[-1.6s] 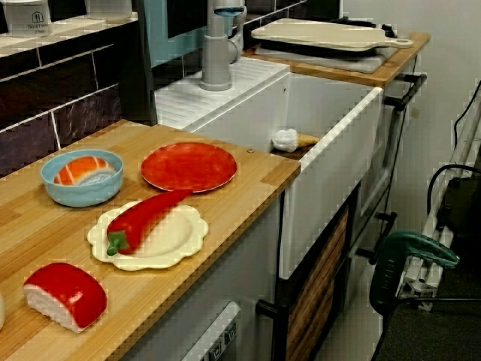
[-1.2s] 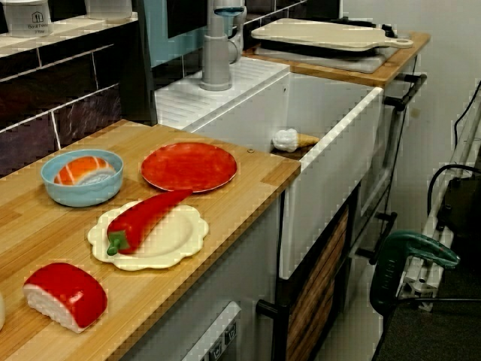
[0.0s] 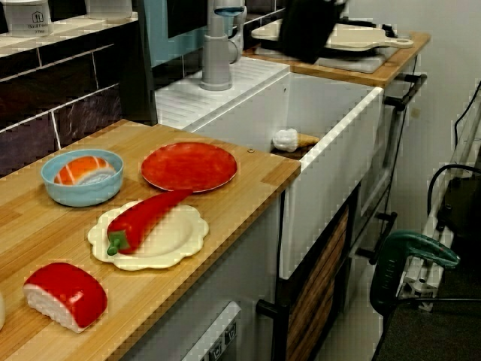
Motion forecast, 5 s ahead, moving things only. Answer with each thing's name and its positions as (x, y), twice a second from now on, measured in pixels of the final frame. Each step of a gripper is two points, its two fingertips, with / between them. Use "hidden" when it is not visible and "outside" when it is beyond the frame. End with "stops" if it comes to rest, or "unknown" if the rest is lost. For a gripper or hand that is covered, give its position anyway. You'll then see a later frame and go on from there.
black robot gripper: (286, 52)/(307, 61) (244, 85)/(278, 97) (202, 118)/(248, 132) (167, 139)/(219, 154) (136, 151)/(189, 167) (126, 165)/(179, 179) (130, 178)/(182, 191) (133, 189)/(185, 200) (133, 189)/(185, 200) (130, 186)/(182, 196) (124, 180)/(177, 190)

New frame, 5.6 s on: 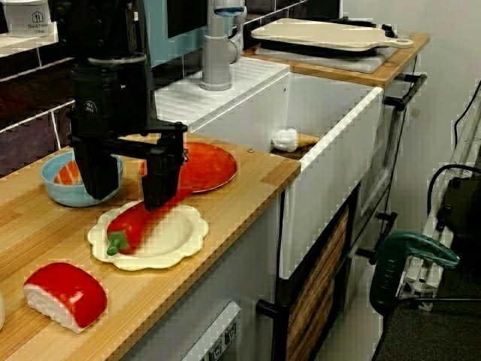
red chili pepper: (144, 218) (145, 218) (146, 219) (147, 219) (152, 213) (164, 197) (179, 177) (191, 160) stops
black robot gripper: (103, 196)/(159, 206) (107, 206)/(158, 216) (110, 217)/(157, 226) (114, 227)/(156, 236) (123, 222)/(163, 231) (135, 204)/(173, 214) (151, 178)/(185, 190) (162, 159)/(193, 171) (156, 164)/(191, 175) (150, 169)/(189, 179) (144, 174)/(186, 183)

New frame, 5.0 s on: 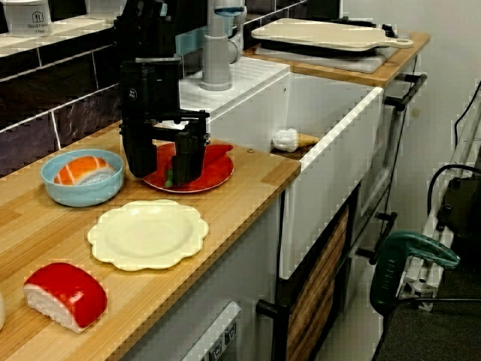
light blue bowl: (83, 178) (83, 178) (83, 178) (83, 178) (83, 178) (83, 178) (81, 178) (79, 178) (78, 182) (78, 186) (77, 190)
orange salmon sushi: (84, 173) (84, 173) (84, 173) (84, 173) (84, 173) (84, 173) (81, 172) (78, 172) (77, 176) (75, 180) (76, 184)
black robot gripper: (144, 174)/(186, 183) (133, 170)/(177, 178) (123, 165)/(168, 174) (113, 162)/(159, 171) (104, 165)/(151, 175) (94, 169)/(143, 179) (87, 171)/(134, 182) (83, 176)/(128, 187) (88, 186)/(135, 200) (93, 196)/(142, 213) (97, 199)/(133, 212)

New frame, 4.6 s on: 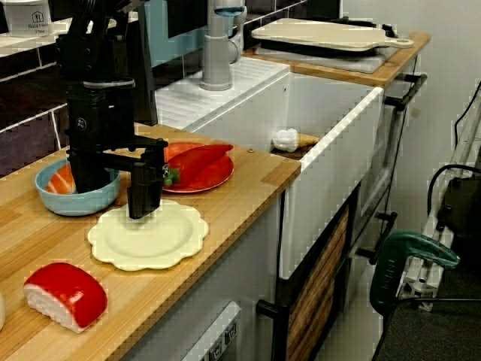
light blue bowl: (77, 187) (77, 191) (77, 195) (85, 184) (96, 174) (110, 165) (125, 155) (138, 141) (157, 132) (176, 122) (195, 113)
orange salmon sushi: (75, 180) (76, 184) (77, 188) (84, 177) (94, 166) (109, 157) (123, 148) (137, 134) (157, 126) (176, 117) (196, 108)
black robot gripper: (94, 198)/(144, 215) (98, 200)/(130, 211) (101, 202)/(116, 207) (109, 189)/(124, 195) (118, 178)/(132, 184) (129, 168)/(142, 174) (141, 158)/(153, 164) (153, 146)/(164, 153) (172, 138)/(182, 145) (191, 131)/(200, 138) (210, 123)/(219, 130)

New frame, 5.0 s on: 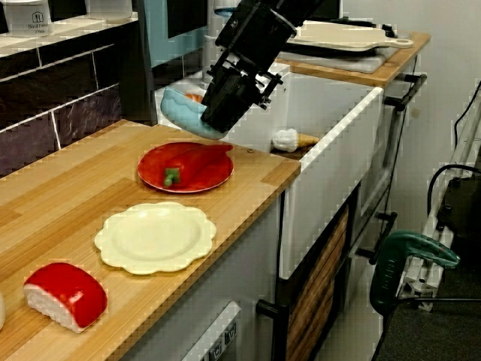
light blue bowl: (195, 113) (207, 98) (223, 96) (241, 96) (251, 96) hidden hidden hidden hidden hidden hidden
orange salmon sushi: (196, 108) (209, 94) (225, 91) (242, 92) (252, 92) hidden hidden hidden hidden hidden hidden
black robot gripper: (210, 123)/(219, 130) (220, 107)/(229, 114) (233, 104)/(242, 111) (246, 104)/(255, 111) (247, 105)/(258, 112) (231, 105)/(245, 117) (214, 105)/(231, 122) (198, 106)/(221, 125) (182, 109)/(212, 127) (167, 111)/(203, 130) (160, 118)/(201, 137)

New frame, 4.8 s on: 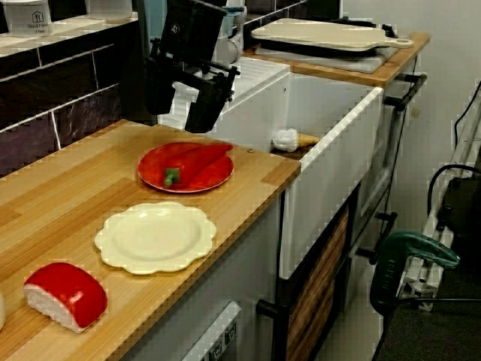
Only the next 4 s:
red chili pepper: (193, 162) (193, 162) (193, 162) (195, 164) (196, 165) (198, 165) (201, 160) (191, 147) (182, 134)
black robot gripper: (157, 113)/(198, 132) (165, 127)/(206, 146) (174, 141)/(215, 159) (175, 147)/(213, 165) (176, 154)/(210, 171) (178, 159)/(209, 174) (182, 154)/(212, 168) (172, 142)/(202, 156) (161, 129)/(193, 144)

